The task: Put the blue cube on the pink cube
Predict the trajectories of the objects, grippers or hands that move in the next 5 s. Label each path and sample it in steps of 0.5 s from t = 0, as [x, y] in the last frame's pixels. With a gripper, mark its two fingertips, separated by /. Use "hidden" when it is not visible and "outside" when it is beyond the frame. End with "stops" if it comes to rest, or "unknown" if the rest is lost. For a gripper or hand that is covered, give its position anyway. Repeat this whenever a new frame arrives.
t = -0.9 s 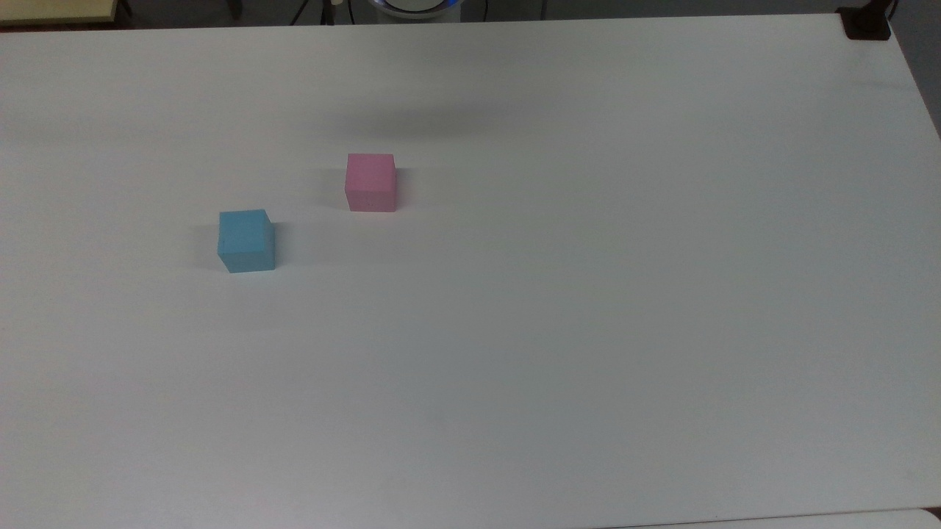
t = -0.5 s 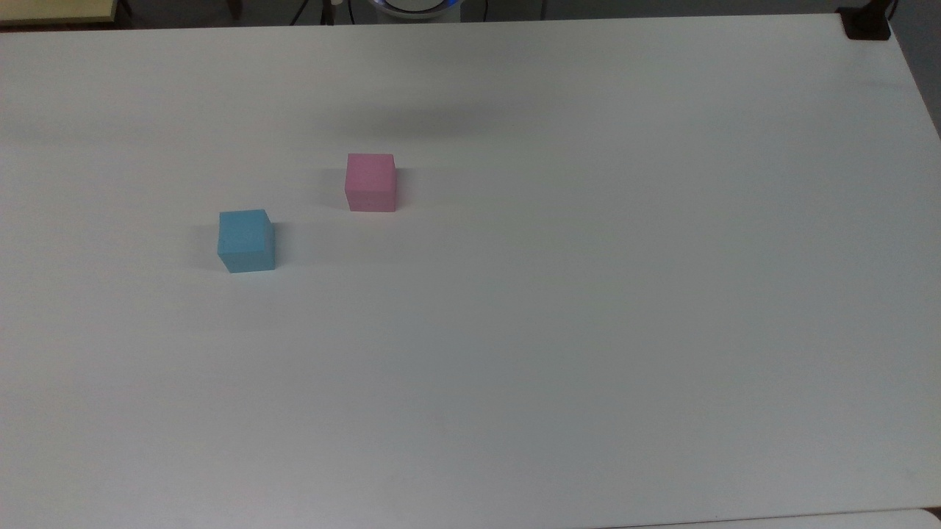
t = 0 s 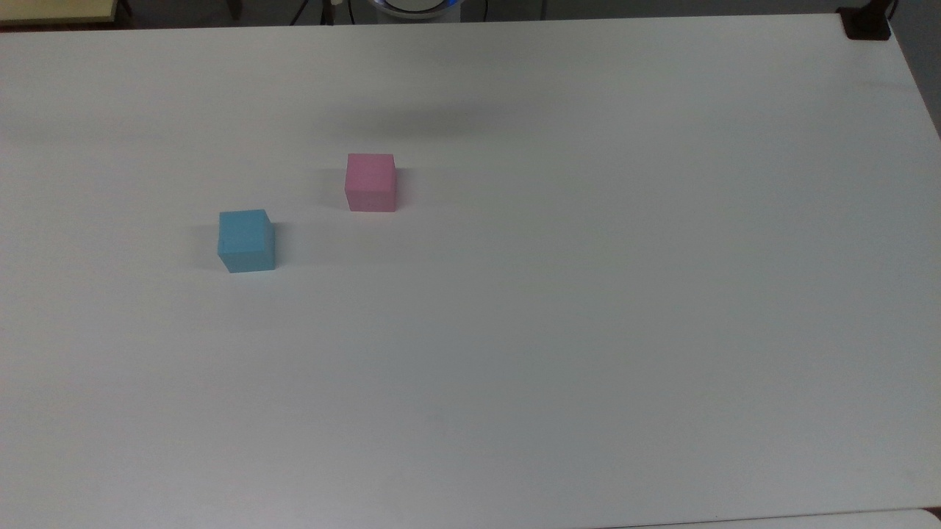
blue cube: [247, 241] [247, 241] [247, 241] [247, 241] [247, 241] [247, 241] [248, 241] [261, 222] [311, 136] [343, 137] [364, 150]
gripper: [240, 11]/[324, 15] [237, 11]/[322, 15] [188, 23]/[271, 17] [144, 114]/[223, 110] [175, 194]/[247, 192] [202, 230]/[269, 229] [210, 236]/[268, 235] [234, 228]/[273, 230] [288, 123]/[330, 121] [322, 134]/[362, 133] [343, 144]/[381, 144]

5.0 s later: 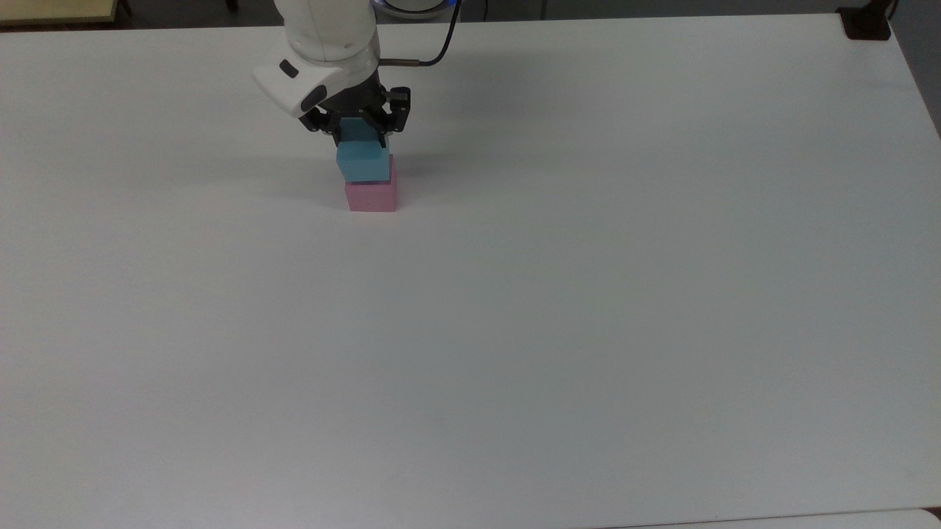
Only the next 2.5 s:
gripper: [342, 144]/[381, 143] [340, 146]/[395, 145] [327, 133]/[395, 135] [279, 25]/[355, 34] [253, 8]/[334, 13] [260, 14]/[342, 14]

